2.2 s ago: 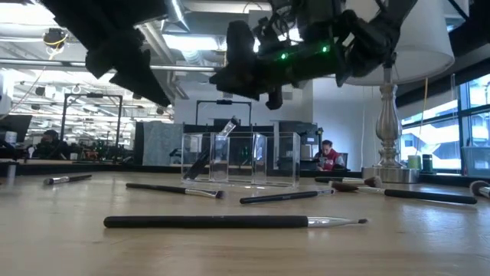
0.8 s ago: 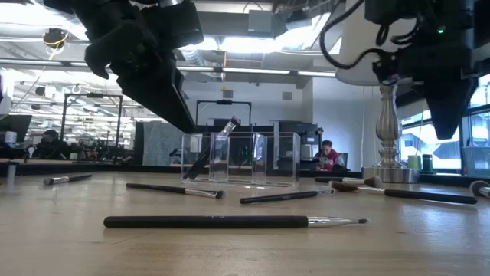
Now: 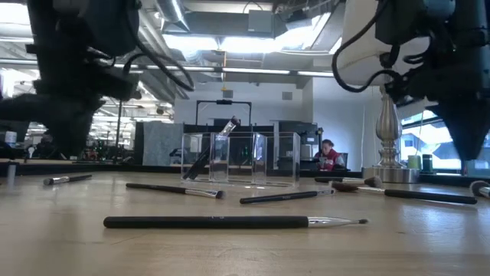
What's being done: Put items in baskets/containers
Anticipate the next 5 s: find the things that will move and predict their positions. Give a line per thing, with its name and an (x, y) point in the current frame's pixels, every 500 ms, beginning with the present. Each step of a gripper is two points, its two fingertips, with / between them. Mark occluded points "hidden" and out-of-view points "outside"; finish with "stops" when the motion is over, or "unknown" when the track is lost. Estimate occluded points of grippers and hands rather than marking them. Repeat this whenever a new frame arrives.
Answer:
small black makeup brush: (67, 179) (67, 179) (67, 179) (59, 179) (44, 179) (59, 171) (124, 149) (208, 123) (217, 131) (209, 146) (209, 146)
robot's left gripper: (80, 151)/(73, 156) (76, 156)/(62, 158) (85, 162)/(63, 164) (58, 185)/(34, 187) (53, 188)/(51, 188) (86, 177)/(84, 177) (201, 109)/(200, 109) (241, 98)/(242, 98) (225, 121)/(228, 119) (231, 80)/(224, 72) (191, 187)/(179, 192)
robot's right gripper: (467, 160)/(473, 159) (421, 157)/(424, 157) (404, 153)/(407, 152) (402, 153)/(405, 152) (395, 151)/(399, 151) (370, 145)/(376, 146) (385, 183)/(392, 184) (374, 177)/(380, 179) (374, 178)/(380, 179) (373, 177)/(379, 178) (355, 167)/(362, 170)

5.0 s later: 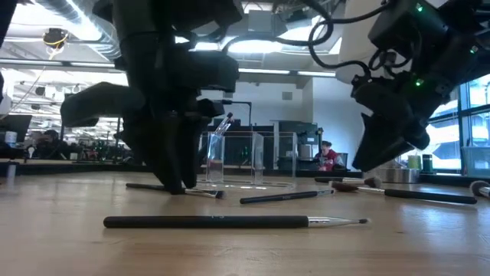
thin angled makeup brush: (175, 190) (172, 190) (217, 120) (260, 73) (254, 104) (248, 128) (242, 151) stops
slim black makeup brush: (287, 196) (287, 196) (287, 196) (287, 196) (287, 196) (287, 196) (287, 196) (287, 196) (287, 196) (282, 197) (264, 197)
robot's left gripper: (191, 187)/(179, 192) (178, 207)/(173, 209) (236, 116)/(236, 117) (277, 56)/(279, 56) (262, 96)/(264, 96) (276, 93)/(281, 91) (314, 59)/(318, 54) (363, 140)/(369, 139) (339, 164)/(346, 165) (322, 191)/(329, 192) (317, 197)/(317, 197)
robot's right gripper: (355, 167)/(362, 170) (350, 164)/(357, 168) (350, 164)/(356, 167) (352, 165)/(358, 168) (355, 167)/(361, 170) (360, 170)/(365, 173) (360, 168)/(366, 171) (416, 128)/(416, 129) (403, 85)/(406, 88) (406, 81)/(408, 84) (406, 81)/(409, 84)

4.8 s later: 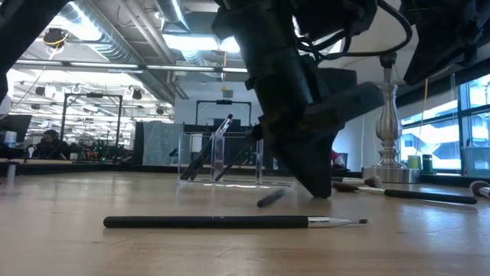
slim black makeup brush: (272, 198) (252, 197) (229, 196) (205, 196) (180, 196) (151, 196) (116, 197) (74, 198) (34, 199) (5, 195) hidden
short round-headed makeup brush: (484, 190) (484, 190) (484, 190) (484, 190) (484, 190) (483, 191) (471, 186) (424, 153) (367, 115) (282, 75) (274, 123)
robot's left gripper: (315, 199)/(320, 200) (345, 137)/(347, 137) (309, 111)/(311, 112) (272, 103)/(273, 104) (199, 98)/(200, 100) (196, 92)/(196, 94) (184, 52)/(184, 54) (156, 52)/(157, 53) (147, 72)/(147, 73) (159, 67)/(159, 68) (157, 68)/(158, 69)
robot's right gripper: (406, 81)/(408, 84) (402, 80)/(404, 83) (484, 171)/(481, 171) outside outside (482, 172)/outside (474, 204)/outside (480, 205)/(484, 205) (344, 97)/(347, 100) (271, 66)/(275, 69) (268, 96)/(276, 101)

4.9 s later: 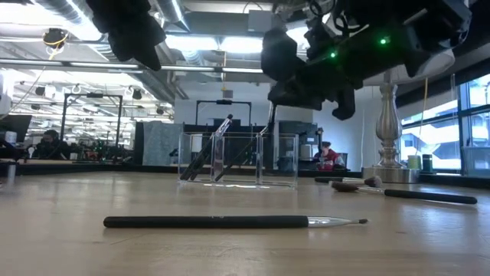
short round-headed makeup brush: (273, 117) (279, 150) (282, 150) stops
thick powder makeup brush: (348, 181) (348, 181) (348, 181) (348, 181) (348, 181) (348, 181) (349, 151) (349, 113) (339, 95) (314, 106) (299, 120)
robot's left gripper: (157, 68)/(158, 69) (157, 70)/(157, 71) (197, 76)/(198, 77) (193, 86)/(196, 89) (194, 105)/(197, 110) (195, 105)/(197, 109) (194, 105)/(197, 109) (191, 104)/(194, 109) (180, 99)/(183, 104) stops
robot's right gripper: (269, 98)/(275, 102) (276, 69)/(285, 74) (347, 106)/(354, 107) (396, 144)/(403, 141) (391, 178)/(400, 171) (364, 184)/(374, 181) (384, 186)/(385, 186) (425, 93)/(424, 93) (363, 84)/(362, 84) (332, 86)/(330, 86) (323, 94)/(314, 91)

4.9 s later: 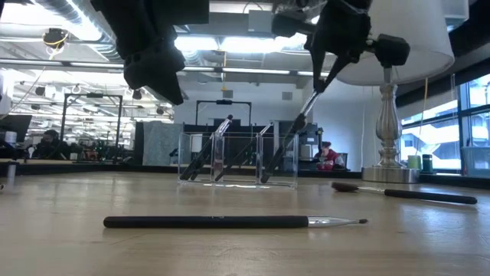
thick powder makeup brush: (302, 116) (289, 138) stops
robot's left gripper: (178, 98)/(180, 103) (177, 100)/(179, 105) (169, 101)/(170, 106) (175, 99)/(176, 104) (178, 104)/(180, 109) (178, 114)/(178, 117) (171, 149)/(171, 149) (178, 147)/(178, 147) (185, 136)/(185, 136) (188, 121)/(188, 121) (150, 154)/(150, 154)
robot's right gripper: (322, 92)/(315, 90) (317, 78)/(310, 69) (347, 70)/(350, 68) (392, 121)/(386, 133) (417, 119)/(404, 136) (325, 107)/(327, 113) (368, 138)/(369, 139) (427, 156)/(430, 153) (391, 149)/(397, 151) (354, 170)/(361, 169) (355, 200)/(358, 198)

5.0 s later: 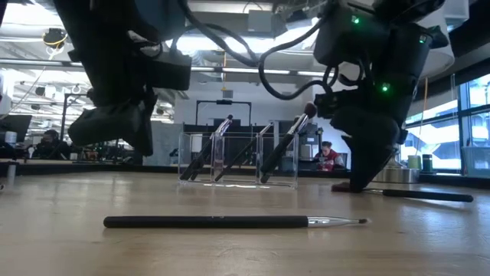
long brown-bristled makeup brush: (402, 193) (401, 187) (345, 77) (307, 91) (295, 97) (288, 105) (274, 137) (276, 140) (276, 140) (275, 143) (280, 141)
robot's left gripper: (150, 154)/(150, 154) (149, 155)/(148, 155) (145, 155)/(145, 155) (151, 151)/(151, 151) (151, 151)/(151, 151) (160, 148)/(160, 149) (161, 147)/(161, 150) (165, 148)/(165, 152) (182, 151)/(183, 155) (177, 154)/(177, 158) (175, 153)/(175, 157)
robot's right gripper: (355, 200)/(358, 198) (361, 189)/(361, 189) (322, 61)/(322, 61) (300, 85)/(300, 85) (300, 72)/(300, 73) (293, 92)/(294, 92) (275, 102)/(279, 103) (278, 46)/(287, 49) (256, 77)/(263, 83) (272, 127)/(277, 130) (286, 73)/(290, 80)

